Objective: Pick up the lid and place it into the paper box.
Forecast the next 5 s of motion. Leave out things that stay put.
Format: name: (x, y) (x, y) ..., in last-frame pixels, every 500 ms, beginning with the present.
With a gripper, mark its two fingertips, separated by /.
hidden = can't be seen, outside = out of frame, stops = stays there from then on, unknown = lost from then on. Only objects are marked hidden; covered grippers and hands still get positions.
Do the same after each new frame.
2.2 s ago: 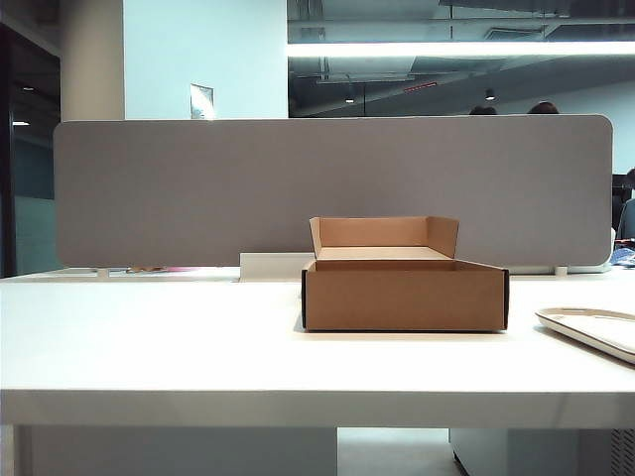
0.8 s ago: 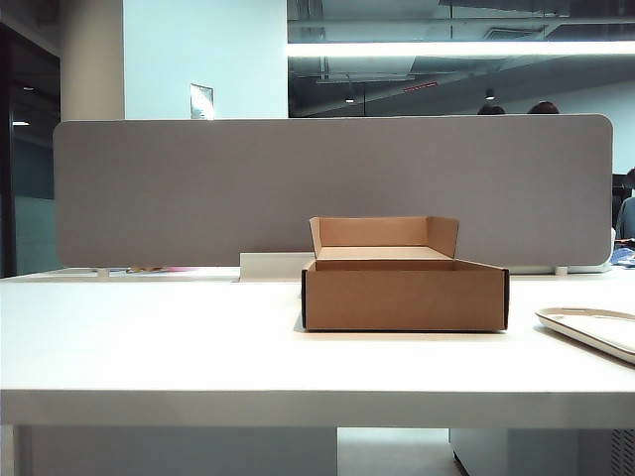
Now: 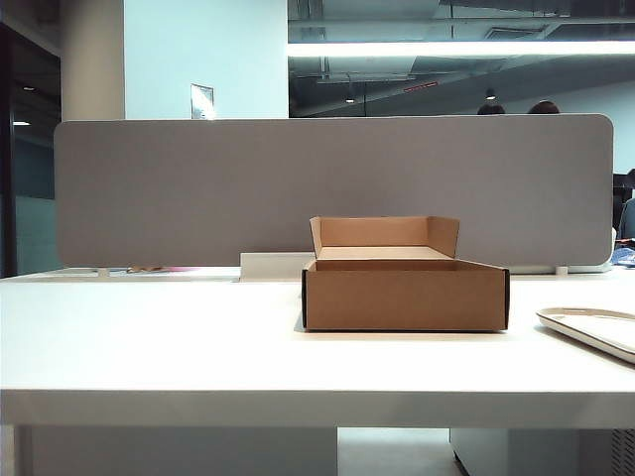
beige rectangular lid: (625, 334) (625, 334) (622, 335) (613, 328) (592, 306) (532, 203) (473, 159) (440, 213) (430, 215) (438, 206) (438, 199)
robot's right gripper: outside outside outside outside outside outside (516, 139)/(520, 141) (498, 218)/(501, 219) (486, 213)/(490, 214) (494, 205)/(498, 205) (490, 183)/(494, 184)

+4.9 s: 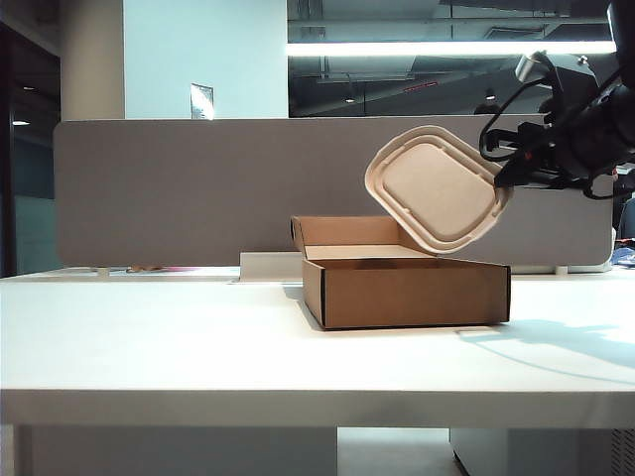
beige rectangular lid: (439, 189) (434, 223) (420, 238) hidden hidden hidden hidden hidden hidden hidden hidden
robot's right gripper: (490, 183)/(494, 183) (486, 215)/(490, 216) (472, 243)/(476, 244) (442, 239)/(490, 246) (467, 124)/(516, 131) (599, 36)/(602, 36) outside outside outside outside outside

